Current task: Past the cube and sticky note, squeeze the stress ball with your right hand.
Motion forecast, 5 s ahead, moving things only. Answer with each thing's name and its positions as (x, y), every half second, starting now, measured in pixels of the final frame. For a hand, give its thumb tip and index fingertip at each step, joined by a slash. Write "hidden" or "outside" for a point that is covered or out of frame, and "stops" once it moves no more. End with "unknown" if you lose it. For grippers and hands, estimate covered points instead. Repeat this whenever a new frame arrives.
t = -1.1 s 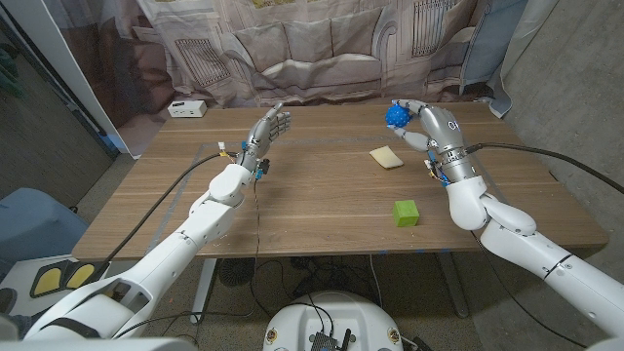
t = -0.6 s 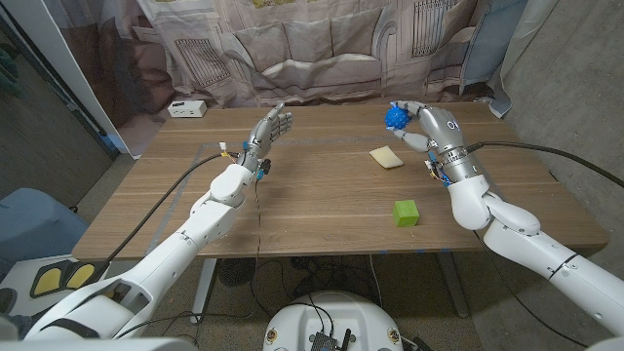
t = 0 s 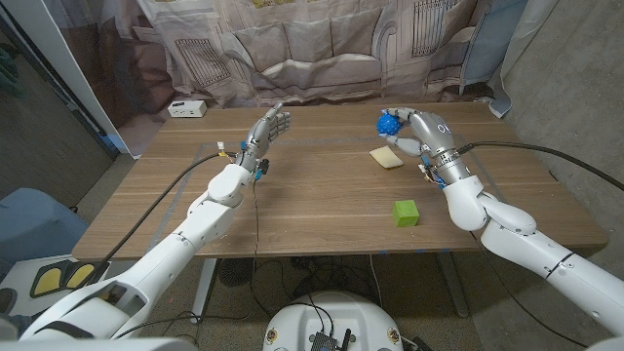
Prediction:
blue spiky stress ball: (388, 125) (379, 131) (370, 139) (363, 146) (356, 151) (349, 156) (347, 162) (346, 167) (348, 173) stops
right robot hand: (380, 136)/(382, 111) (371, 142)/(372, 118) (364, 149)/(362, 126) (357, 156)/(355, 134) (351, 161)/(347, 140) (346, 167)/(341, 146) (344, 173)/(339, 152) (345, 178)/(339, 157) (346, 183)/(341, 163) stops

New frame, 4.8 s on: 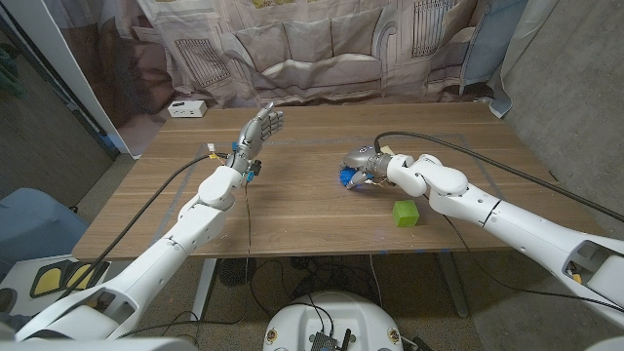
left robot hand: (272, 102)/(283, 112) (272, 103)/(283, 113) (272, 104)/(283, 114) (271, 106)/(282, 116) (270, 107)/(281, 118) (266, 106)/(278, 117) (261, 108)/(274, 119) stops
right robot hand: (347, 187)/(341, 168) (347, 188)/(340, 168) (350, 189)/(341, 166) (350, 186)/(342, 163) (350, 183)/(343, 160) (346, 172)/(346, 151) (341, 160)/(343, 141) (340, 145)/(344, 126) (347, 130)/(354, 114) (363, 118)/(371, 107) (382, 121)/(387, 108)

